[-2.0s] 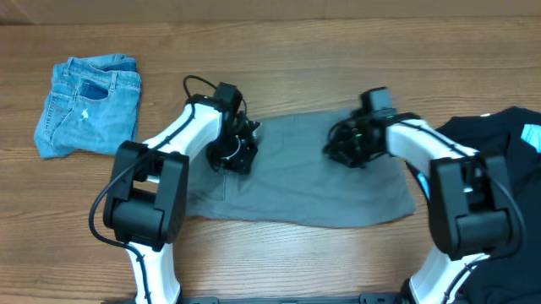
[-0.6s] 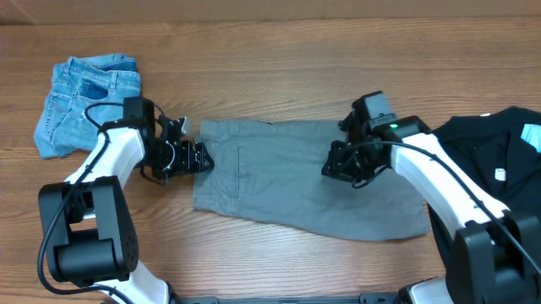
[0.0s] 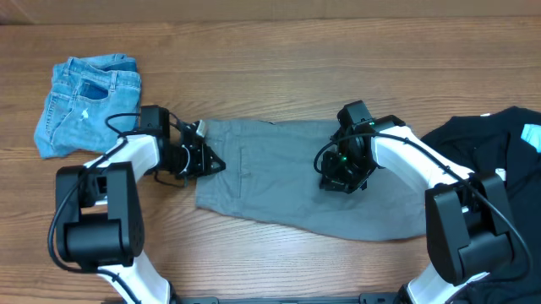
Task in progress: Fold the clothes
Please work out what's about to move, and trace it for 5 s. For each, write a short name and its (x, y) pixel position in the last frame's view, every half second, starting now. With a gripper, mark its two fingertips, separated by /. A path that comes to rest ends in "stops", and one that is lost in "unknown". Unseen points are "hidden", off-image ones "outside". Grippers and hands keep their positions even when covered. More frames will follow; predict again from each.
grey shorts: (309, 177) (270, 188) (250, 180) (244, 180) (244, 178) (243, 176) (243, 176) (243, 177) (243, 177) (246, 180) (254, 191)
robot's left gripper: (221, 168)/(225, 167) (170, 154)/(171, 154) (201, 126)/(202, 126) (251, 162)/(254, 162) (247, 168)/(270, 165) (220, 141)/(229, 139) (218, 196)/(224, 195) (218, 202)/(223, 202) (222, 200)/(229, 198) (219, 195)/(228, 194) (190, 185)/(198, 184)
robot's right gripper: (321, 187)/(326, 188) (348, 177)/(350, 178) (372, 170)/(375, 172) (372, 170)/(375, 171) (372, 167)/(375, 169) (345, 166)/(353, 168) (276, 162)/(295, 164) (308, 158)/(318, 162) (282, 193)/(298, 198) (281, 232)/(282, 232) (312, 233)/(325, 235)

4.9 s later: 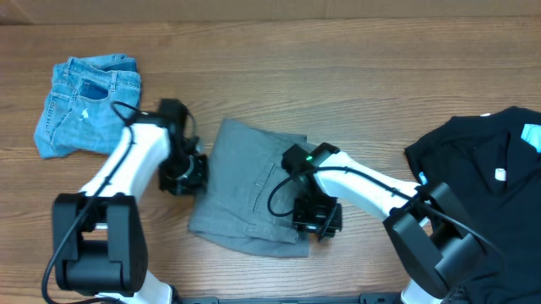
robot's left gripper: (196, 193)/(204, 191) (228, 175)/(231, 175) (214, 214)/(218, 214) (196, 202)/(199, 200) (220, 204)/(224, 204) (217, 193)/(220, 192) (220, 218)/(220, 218) (213, 174)/(214, 173) (200, 160)/(201, 160) (219, 186)/(219, 186) (206, 147)/(213, 146)
robot's right gripper: (306, 239)/(320, 241) (276, 187)/(282, 188) (292, 207)/(294, 208) (307, 191)/(310, 192) (290, 160)/(293, 160) (290, 184)/(293, 185) (297, 168)/(299, 168) (310, 194)/(310, 194) (297, 167)/(301, 167) (306, 185)/(308, 186) (309, 193)/(311, 194)

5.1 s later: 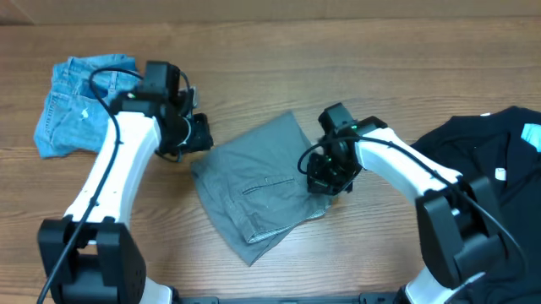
grey shorts: (262, 186) (262, 186) (264, 186) (267, 185) (270, 185) (220, 111) (130, 74) (97, 91) (90, 104) stops
robot's left gripper: (197, 145)/(211, 142) (194, 193)/(214, 186) (214, 217)/(236, 203) (229, 209)/(242, 197) (240, 205)/(241, 204) (217, 111)/(218, 110) (103, 58)/(104, 57) (83, 94)/(84, 93) (30, 136)/(40, 117) (75, 113)/(77, 112) (112, 133)/(118, 129)
robot's right gripper: (309, 191)/(312, 192) (294, 183)/(301, 184) (289, 186)/(310, 196) (289, 186)/(310, 196) (297, 195)/(315, 203) (315, 165)/(337, 173) (318, 170)/(340, 177) (319, 172)/(341, 180) stops

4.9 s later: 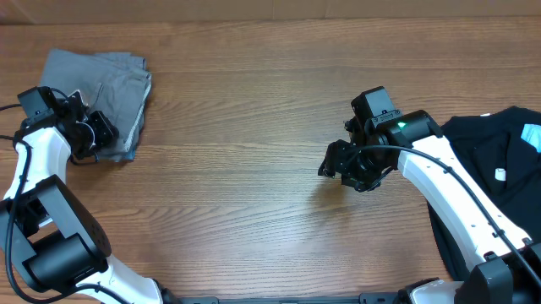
robot's left gripper: (112, 134)/(117, 131) (74, 108)/(79, 105) (85, 131)/(85, 131) (87, 134)/(91, 131) (78, 124)/(139, 125) (97, 201)/(157, 198) stops
robot's right gripper: (320, 174)/(342, 182) (320, 171)/(341, 179) (322, 173)/(340, 179) (322, 174)/(341, 180) (334, 137)/(358, 140) (374, 166)/(419, 165) (376, 168)/(422, 168) (397, 132)/(452, 118) (383, 184)/(427, 178) (380, 182)/(420, 179) (380, 182)/(420, 179)

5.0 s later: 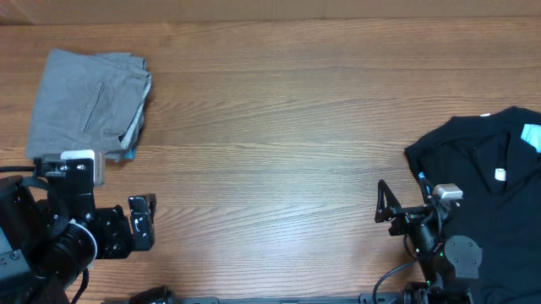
robot's left gripper: (94, 201)/(154, 197) (104, 199)/(164, 201) (147, 135)/(205, 162) (172, 171)/(219, 194) (176, 183)/(220, 200) stops

